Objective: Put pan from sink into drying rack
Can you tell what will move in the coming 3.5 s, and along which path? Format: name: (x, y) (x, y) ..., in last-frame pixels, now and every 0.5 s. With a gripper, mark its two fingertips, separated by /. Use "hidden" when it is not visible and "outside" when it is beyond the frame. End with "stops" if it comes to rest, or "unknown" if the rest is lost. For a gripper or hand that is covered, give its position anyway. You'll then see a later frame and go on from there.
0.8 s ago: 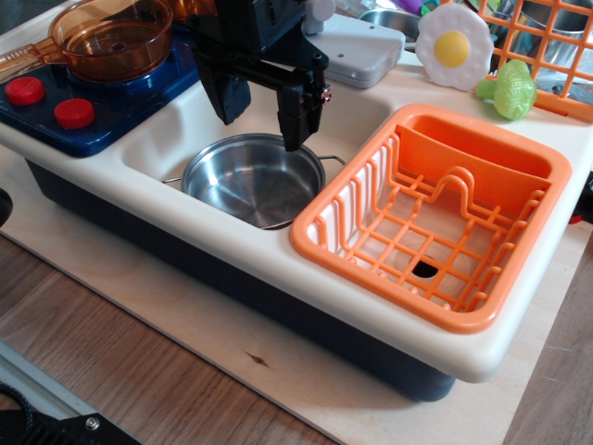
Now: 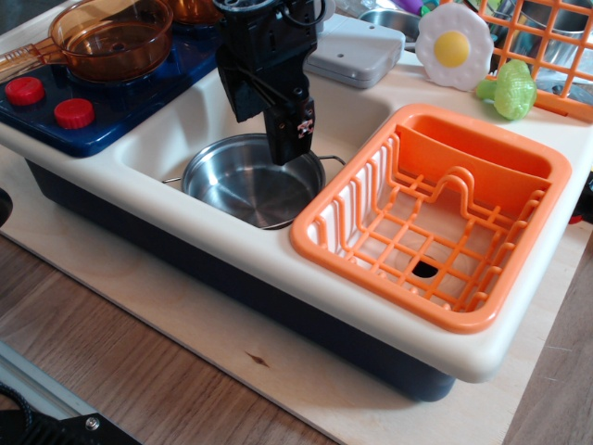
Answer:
steel pan with two handles: (254, 184) (254, 184) (254, 179) (254, 165) (254, 151) (276, 103) (369, 116) (418, 175)
black robot gripper: (280, 164)/(240, 121) (276, 175)/(254, 134) (269, 171)/(259, 136) (257, 147)/(251, 123) (245, 122)/(244, 109) (259, 69)/(257, 58) (330, 80)/(325, 70) (372, 136)/(363, 124)

